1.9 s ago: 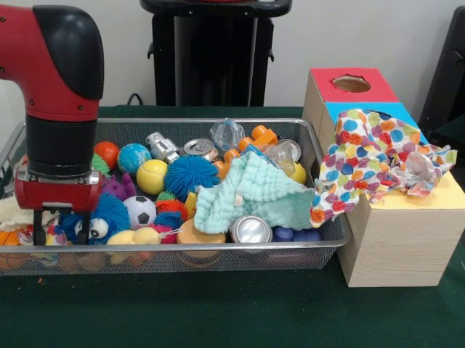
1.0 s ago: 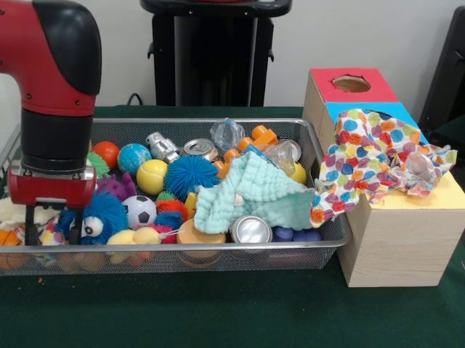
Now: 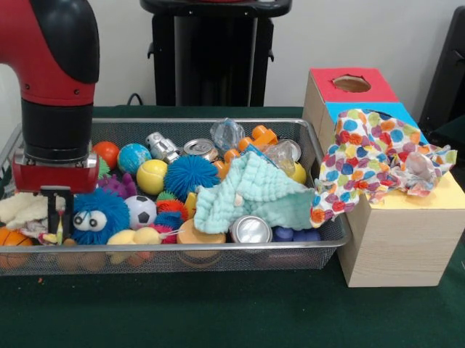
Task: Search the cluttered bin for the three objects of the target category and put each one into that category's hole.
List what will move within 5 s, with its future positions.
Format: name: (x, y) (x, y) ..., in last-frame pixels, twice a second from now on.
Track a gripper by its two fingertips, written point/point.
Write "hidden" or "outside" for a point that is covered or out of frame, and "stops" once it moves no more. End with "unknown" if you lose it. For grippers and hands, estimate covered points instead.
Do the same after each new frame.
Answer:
polka-dot tissue paper: (49, 235) (55, 207) (76, 168) (121, 131) (184, 115) (235, 85) (251, 67) (283, 56) (319, 55) (355, 63) (375, 71)
cream cloth: (44, 191) (44, 190) (45, 194) (51, 196) stops
gripper: (55, 238)/(55, 238) (68, 201)/(68, 201) (78, 134)/(78, 134) (128, 102)/(128, 102) (204, 82)/(204, 82) (255, 54)/(255, 54) (272, 34)/(272, 34) (308, 25)/(308, 25) (348, 21)/(348, 21) (384, 24)/(384, 24) (415, 33)/(415, 33)

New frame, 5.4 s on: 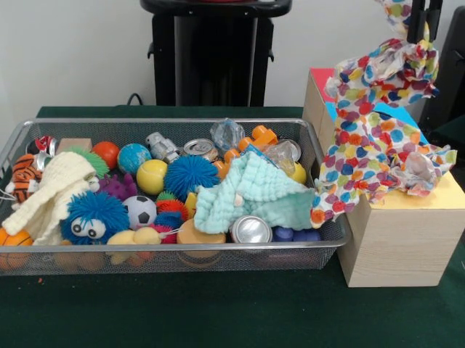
polka-dot tissue paper: (382, 78) (391, 94) (404, 104) (439, 107) (458, 102) (458, 98) (444, 100) (433, 117) (424, 135) (415, 147) (407, 152)
gripper: (419, 43)/(419, 43) (430, 60)/(430, 60) (446, 73)/(446, 73) outside outside outside outside outside outside (454, 106)/(454, 106) (435, 123)/(435, 123)

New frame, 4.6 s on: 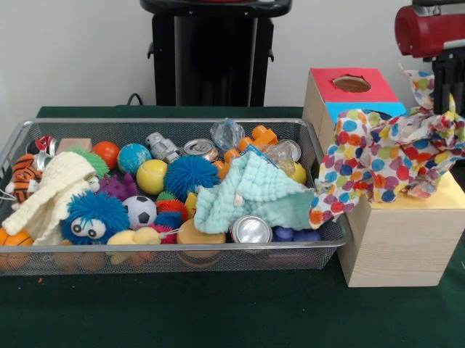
polka-dot tissue paper: (413, 149) (404, 153) (392, 155) (382, 158) (381, 162) (384, 163) (389, 165) (392, 167) (397, 170) (402, 176) (406, 184)
polka-dot tissue paper: (374, 161) (373, 163) (373, 169) (374, 174) (375, 177) (375, 177) (376, 178) (377, 177) (381, 175) (381, 181) (379, 189)
gripper: (445, 114)/(445, 114) (422, 128)/(422, 128) (395, 137)/(395, 137) (375, 153)/(375, 153) (375, 167)/(375, 167) (378, 169)/(378, 169) (386, 174)/(386, 174) (390, 177)/(390, 177) (398, 186)/(398, 186) (402, 205)/(402, 205) (408, 223)/(408, 223)

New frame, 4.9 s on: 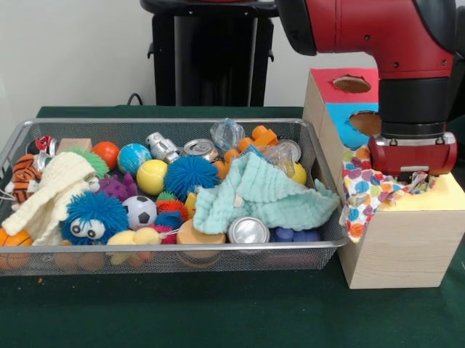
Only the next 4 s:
polka-dot tissue paper: (405, 184) (407, 185) (406, 183) (403, 175) (400, 170) stops
polka-dot tissue paper: (379, 189) (380, 189) (379, 187) (376, 179) stops
gripper: (409, 223)/(409, 223) (408, 225)/(408, 225) (407, 224)/(406, 224) (403, 203)/(398, 203) (415, 168)/(403, 168) (445, 139)/(413, 140) (417, 111)/(417, 111) (374, 101)/(374, 101) (344, 110)/(344, 110)

